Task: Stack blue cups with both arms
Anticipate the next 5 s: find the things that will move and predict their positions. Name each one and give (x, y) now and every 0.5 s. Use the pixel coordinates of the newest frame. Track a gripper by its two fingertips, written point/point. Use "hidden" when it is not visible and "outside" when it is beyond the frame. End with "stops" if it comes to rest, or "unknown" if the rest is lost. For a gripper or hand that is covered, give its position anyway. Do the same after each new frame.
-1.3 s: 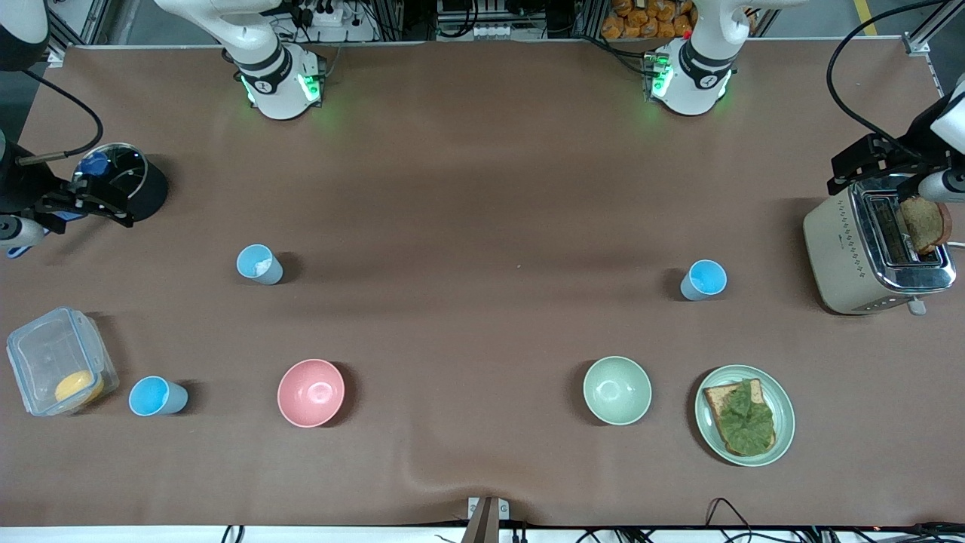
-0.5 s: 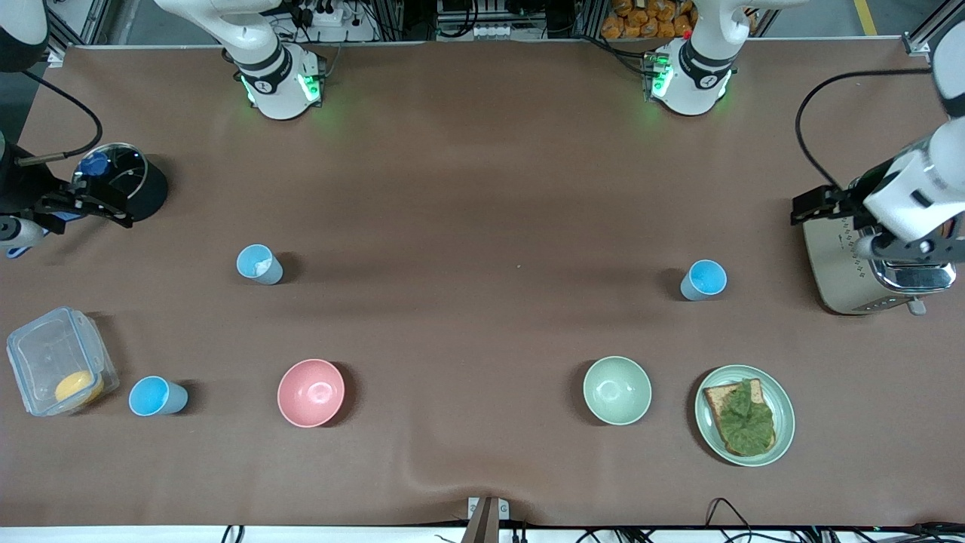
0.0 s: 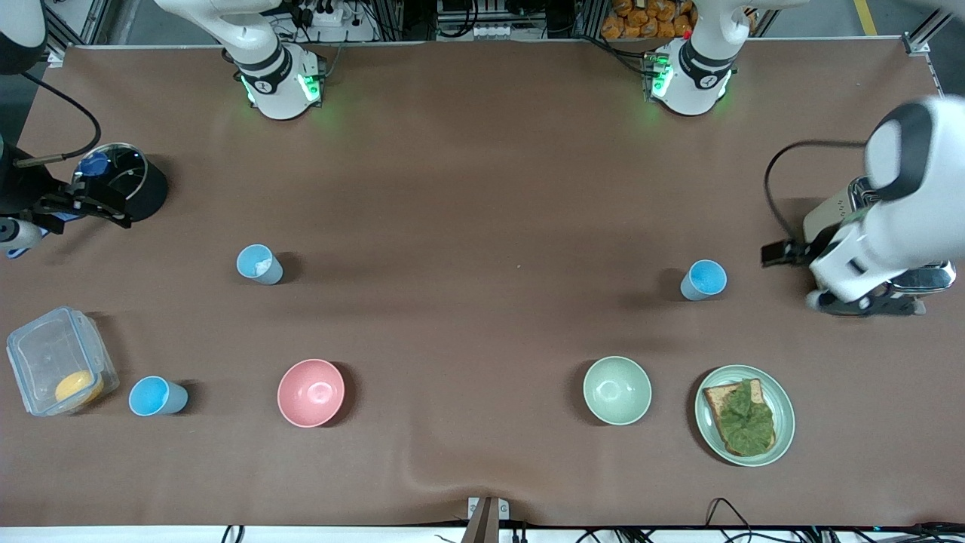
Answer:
pale blue cup: (259, 264) (259, 264) (259, 264) (259, 264) (261, 264) (261, 264) (261, 264) (263, 266) (272, 273) (356, 259) (432, 246)
bright blue cup: (703, 281) (703, 281) (703, 281) (703, 281) (703, 281) (704, 285) (711, 287) (720, 278) (747, 231) (733, 228) (732, 228)
robot's left gripper: (765, 263)/(817, 266) (727, 278)/(772, 281) (706, 274)/(748, 278) (697, 278)/(738, 282) (704, 281)/(727, 284) (717, 286)/(719, 286) (736, 296)/(737, 297) (735, 284)/(737, 284) (768, 234)/(770, 234) (755, 233)/(757, 233) (752, 233)/(754, 233)
robot's right gripper: (66, 228)/(128, 223) (66, 232)/(126, 228) (125, 267)/(177, 262) (182, 275)/(227, 270) (214, 273)/(254, 268) (203, 270)/(243, 264) (210, 269)/(247, 263) (239, 269)/(247, 268) (253, 277)/(254, 276) (334, 263)/(335, 263) (440, 238)/(441, 238)

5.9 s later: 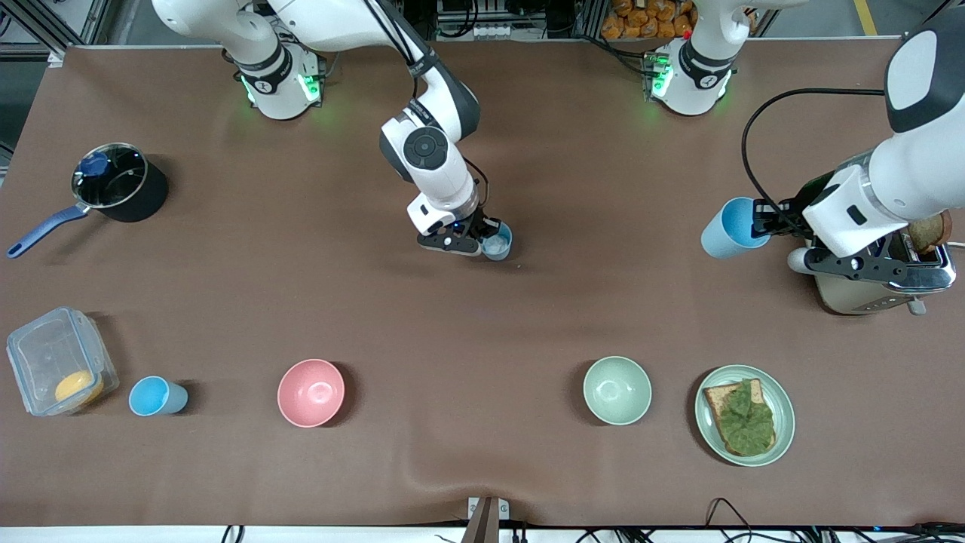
bright blue cup: (733, 228) (731, 227) (706, 222) (621, 219) (560, 213) (525, 206) (504, 215) (492, 227) stops
robot's left gripper: (754, 233)/(756, 233) (754, 232)/(756, 233) (722, 226)/(724, 226) (639, 222)/(641, 222) (577, 214)/(579, 214) (541, 206)/(542, 206) (524, 207)/(525, 207) (505, 216)/(506, 216) (505, 220)/(506, 220) (505, 222)/(506, 222) (492, 224)/(519, 227)
robot's right gripper: (477, 238)/(480, 239) (455, 244)/(483, 249) (390, 253)/(427, 257) (289, 261)/(327, 260) (208, 216)/(251, 214) (154, 220)/(204, 213) (131, 230)/(182, 223) (114, 228)/(170, 221) (97, 230)/(156, 224) (80, 231)/(141, 227) (63, 234)/(125, 231)

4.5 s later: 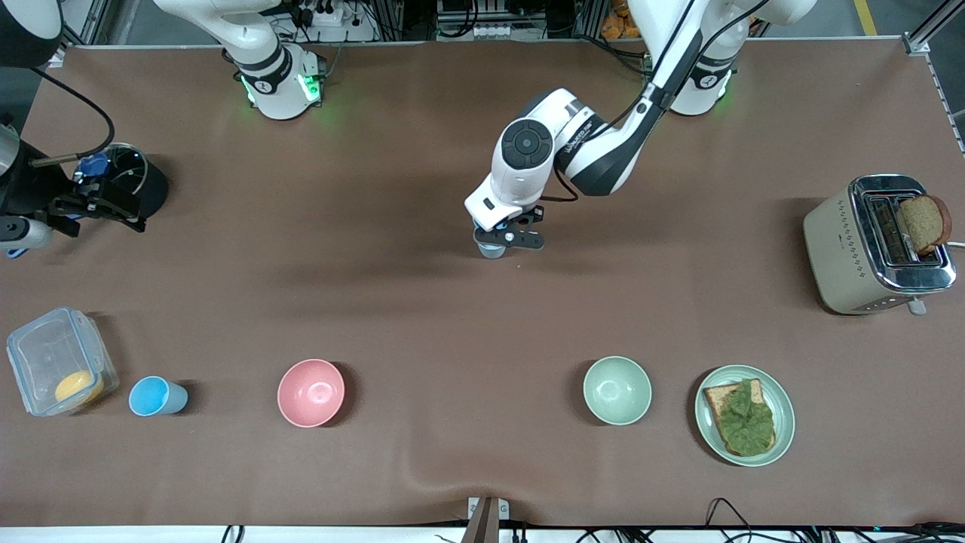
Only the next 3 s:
robot's left gripper: (505, 222)/(506, 222) (493, 224)/(518, 226) (533, 230)/(581, 231) (732, 225)/(791, 217) (798, 196)/(860, 189) (811, 207)/(874, 203) (807, 205)/(869, 201)
robot's right gripper: (81, 231)/(142, 226) (63, 234)/(125, 231) stops

